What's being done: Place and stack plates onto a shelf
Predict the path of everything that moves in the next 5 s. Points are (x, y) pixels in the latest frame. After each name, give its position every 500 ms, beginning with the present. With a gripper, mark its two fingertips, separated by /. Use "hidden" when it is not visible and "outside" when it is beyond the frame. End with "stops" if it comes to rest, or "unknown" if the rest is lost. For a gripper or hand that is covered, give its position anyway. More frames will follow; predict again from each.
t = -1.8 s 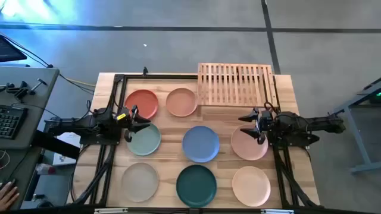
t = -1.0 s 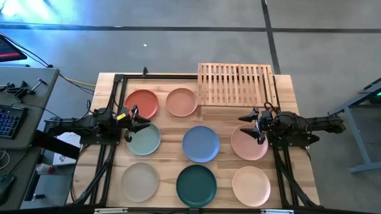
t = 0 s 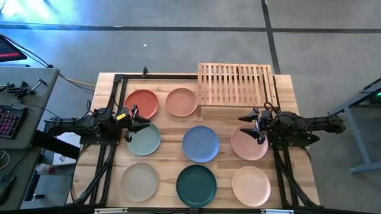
robot's left gripper: (151, 122)/(150, 125) (151, 122)/(150, 125) (150, 119)/(150, 121) (150, 117)/(149, 118) (149, 112)/(148, 114) (146, 109)/(145, 111) (143, 104)/(142, 105) (147, 97)/(147, 99) (143, 93)/(143, 95) (144, 94)/(145, 96) (145, 94)/(146, 97)
robot's right gripper: (240, 129)/(238, 120) (240, 129)/(238, 120) (240, 129)/(238, 120) (240, 129)/(238, 120) (241, 125)/(240, 116) (242, 121)/(241, 113) (255, 110)/(252, 101) (259, 102)/(258, 92) (251, 101)/(252, 93) (230, 123)/(234, 118) (220, 135)/(227, 133)

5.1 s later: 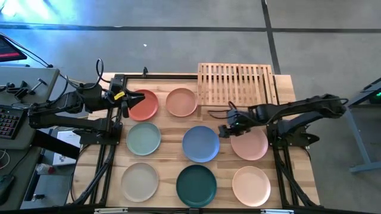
blue plate: (201, 144) (201, 144) (201, 144) (201, 144) (201, 144) (199, 145) (202, 143) (203, 136) (217, 115) (242, 85) (257, 78)
robot's right gripper: (218, 137)/(227, 136) (213, 141)/(222, 140) (212, 143)/(221, 141) (212, 143)/(220, 141) (215, 143)/(217, 143) (215, 142)/(215, 142) (217, 136)/(217, 136) (217, 130)/(217, 130) (232, 110)/(232, 110) (261, 82)/(261, 82) (275, 85)/(275, 85)

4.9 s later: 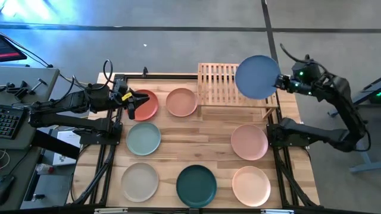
blue plate: (258, 77) (255, 80) (254, 82) (253, 84) stops
robot's left gripper: (149, 95)/(150, 98) (149, 95)/(150, 98) (149, 95)/(150, 98) (151, 97)/(153, 99) (152, 97)/(153, 99) (152, 97)/(153, 99) (152, 97)/(153, 100) (151, 106)/(152, 108) (149, 111)/(151, 114) (152, 109)/(154, 111) (152, 108)/(154, 110)
robot's right gripper: (276, 82)/(276, 82) (270, 89)/(270, 89) (267, 93)/(267, 93) (267, 93)/(267, 93) (268, 92)/(268, 92) (268, 91)/(269, 93) (268, 90)/(271, 93) (266, 88)/(269, 90) (254, 86)/(256, 88) (249, 83)/(248, 82) (247, 91)/(246, 90)

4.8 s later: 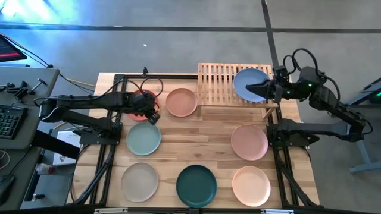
red plate: (142, 105) (141, 105) (141, 105) (141, 105) (141, 105) (141, 105) (143, 105) (150, 101) (158, 98) (161, 104) (167, 114)
robot's left gripper: (153, 108)/(155, 110) (152, 111)/(155, 112) (151, 112)/(155, 114) (151, 114)/(155, 117) (151, 114)/(154, 116) (152, 114)/(152, 114) (151, 116)/(151, 116) (152, 114)/(152, 114) (150, 112)/(150, 112) (150, 121)/(150, 121) (155, 129)/(155, 129)
robot's right gripper: (247, 89)/(246, 87) (247, 92)/(246, 90) (247, 92)/(246, 90) (247, 92)/(246, 90) (247, 92)/(246, 90) (247, 92)/(246, 90) (246, 90)/(244, 89) (234, 86)/(233, 84) (213, 92)/(213, 92) (198, 109)/(199, 109) (191, 117)/(193, 118)

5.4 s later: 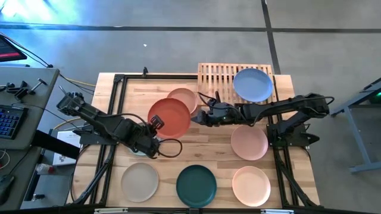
red plate: (169, 118) (176, 120) (177, 120) (178, 120) (181, 120) (195, 113) (220, 99) (249, 85) (258, 79) (258, 80) (255, 80)
robot's left gripper: (156, 131)/(156, 132) (162, 133)/(161, 133) (163, 132)/(163, 132) (164, 131)/(162, 133) (164, 129)/(162, 133) (165, 118)/(164, 123) (163, 101)/(163, 106) (163, 88)/(164, 93) (162, 80)/(163, 85) stops
robot's right gripper: (191, 119)/(194, 120) (192, 119)/(194, 120) (193, 119)/(193, 119) (194, 119)/(194, 119) (196, 119)/(196, 119) (208, 114)/(208, 114) (240, 101)/(240, 101) (269, 89)/(269, 89) (271, 88)/(271, 88) (270, 89)/(270, 89) (267, 88)/(267, 88)

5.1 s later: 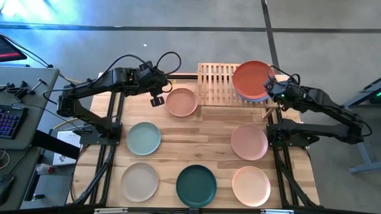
robot's left gripper: (161, 79)/(162, 84) (161, 79)/(163, 84) (161, 79)/(163, 84) (161, 79)/(163, 84) (161, 79)/(163, 84) (161, 79)/(163, 84) (161, 79)/(163, 84) (161, 79)/(163, 84) (161, 79)/(163, 84) (167, 92)/(167, 97) (166, 104)/(166, 109)
robot's right gripper: (266, 89)/(266, 89) (269, 89)/(269, 89) (266, 90)/(266, 90) (266, 90)/(266, 90) (266, 91)/(266, 91) (266, 89)/(268, 92) (263, 94)/(266, 97) (261, 99)/(263, 102) (257, 99)/(260, 102) (245, 90)/(246, 92) (231, 98)/(232, 99)

